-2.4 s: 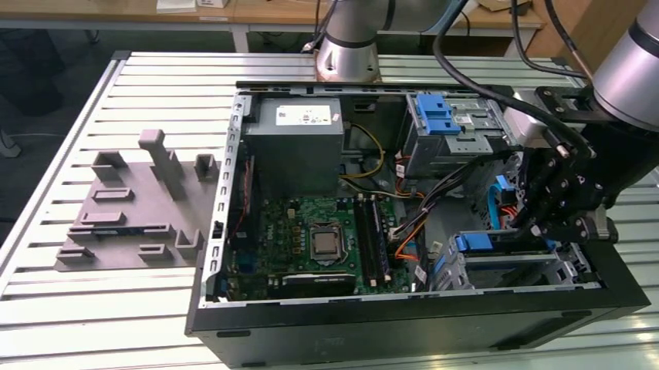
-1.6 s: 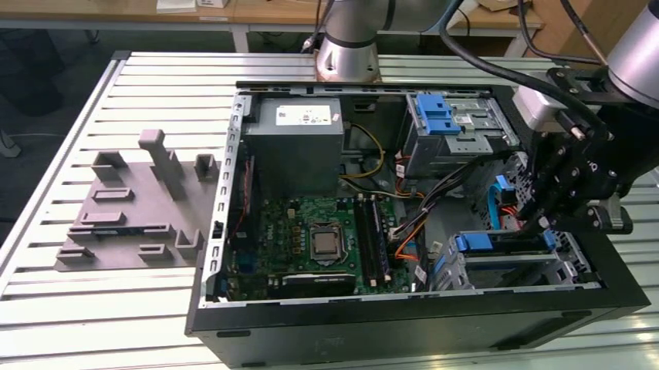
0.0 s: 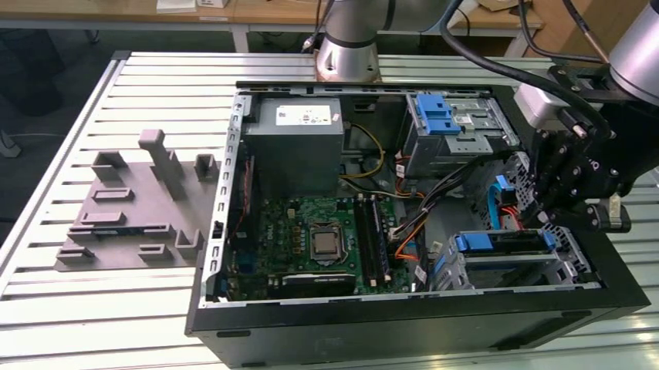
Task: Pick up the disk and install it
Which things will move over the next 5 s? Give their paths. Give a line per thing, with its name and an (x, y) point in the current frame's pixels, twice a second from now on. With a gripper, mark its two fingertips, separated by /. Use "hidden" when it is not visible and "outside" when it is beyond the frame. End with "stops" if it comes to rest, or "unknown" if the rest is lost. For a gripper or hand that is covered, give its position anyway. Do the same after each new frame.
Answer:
gripper: (532, 222)/(532, 223) (531, 222)/(531, 223) (526, 223)/(526, 223) (522, 223)/(522, 223) (523, 219)/(523, 220) (528, 213)/(528, 214) (532, 207)/(533, 208) (530, 204)/(530, 205) (522, 204)/(522, 205) (520, 201)/(520, 202) (518, 198)/(519, 199)

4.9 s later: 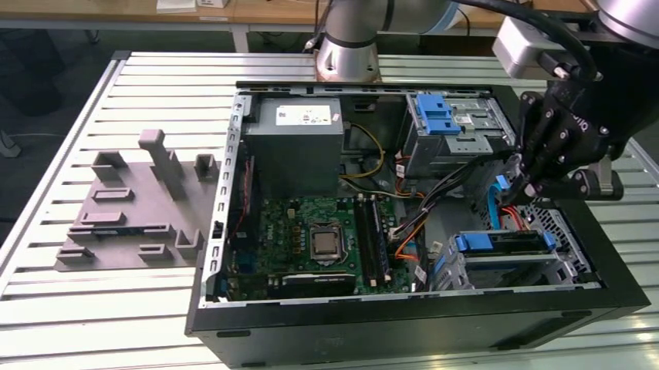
gripper: (519, 199)/(519, 199) (518, 198)/(518, 198) (516, 195)/(517, 196) (515, 192)/(515, 192) (514, 191)/(514, 191) (516, 187)/(516, 187) (514, 184)/(515, 185) (511, 183)/(515, 191) (508, 184)/(513, 194) (506, 187)/(511, 197) (506, 190)/(511, 200)

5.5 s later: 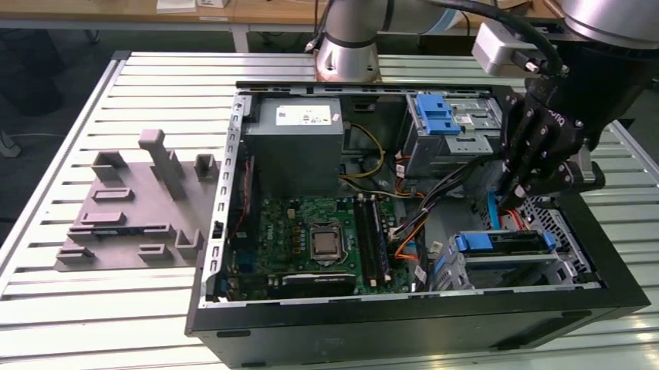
gripper: (506, 194)/(511, 204) (507, 198)/(512, 208) (509, 203)/(512, 208) (510, 204)/(512, 209) (509, 213)/(512, 218) (511, 218)/(513, 222) (511, 219)/(514, 224) stops

